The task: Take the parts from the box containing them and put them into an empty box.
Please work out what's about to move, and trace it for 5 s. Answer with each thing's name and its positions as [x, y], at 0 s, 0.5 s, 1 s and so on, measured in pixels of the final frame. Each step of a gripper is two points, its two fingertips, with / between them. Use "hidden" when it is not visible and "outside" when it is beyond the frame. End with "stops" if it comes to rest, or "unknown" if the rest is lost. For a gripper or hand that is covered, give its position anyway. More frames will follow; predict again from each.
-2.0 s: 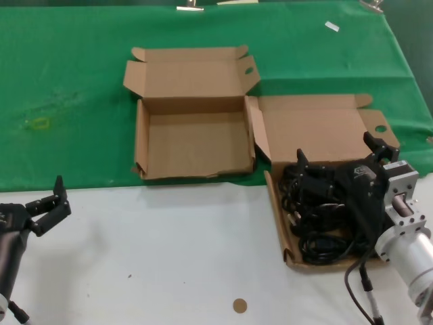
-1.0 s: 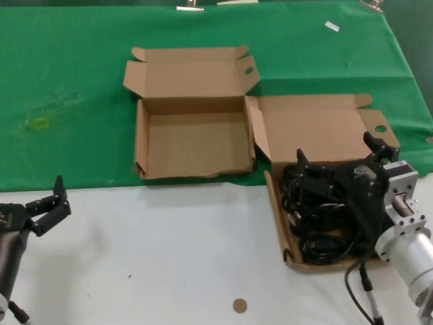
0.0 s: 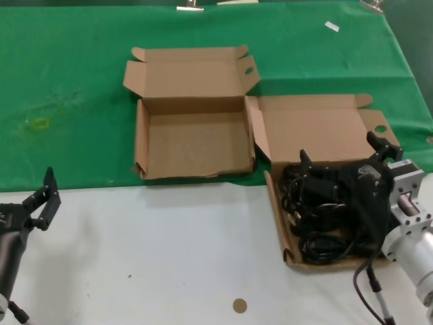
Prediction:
bundled black power cord: [345, 196] [345, 196] [345, 196] [345, 196] [345, 196] [345, 196] [345, 198] [346, 195] [343, 183] [316, 163] [261, 141]
robot's left gripper: outside/[51, 171] [11, 171]/[40, 169] [20, 169]/[31, 168] stops
robot's right gripper: [305, 155]/[369, 137] [310, 158]/[371, 133] [305, 182]/[355, 139] [326, 222]/[355, 161] [357, 242]/[367, 176] [358, 234]/[360, 179] [348, 222]/[348, 187] [349, 211]/[349, 196] [349, 197]/[348, 186] [319, 168]/[319, 156] [259, 145]/[259, 134]

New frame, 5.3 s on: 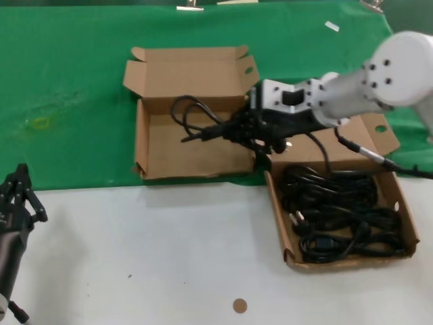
bundled black power cord: [228, 127] [207, 120] [196, 122] [198, 131] stops
robot's left gripper: [24, 168]/[28, 168] [24, 168]/[28, 168] [24, 168]/[28, 168] [24, 168]/[28, 168] [23, 168]/[29, 168] [14, 170]/[37, 168] [2, 173]/[48, 170] outside/[58, 175] outside/[61, 176] stops
robot's right gripper: [229, 135]/[228, 125] [193, 127]/[193, 117] [198, 126]/[197, 114] [203, 128]/[203, 106] [201, 138]/[202, 97] [186, 151]/[201, 94] [189, 151]/[222, 97] [216, 148]/[263, 105] [261, 149]/[319, 121] [302, 154]/[366, 137] [302, 154]/[366, 137]

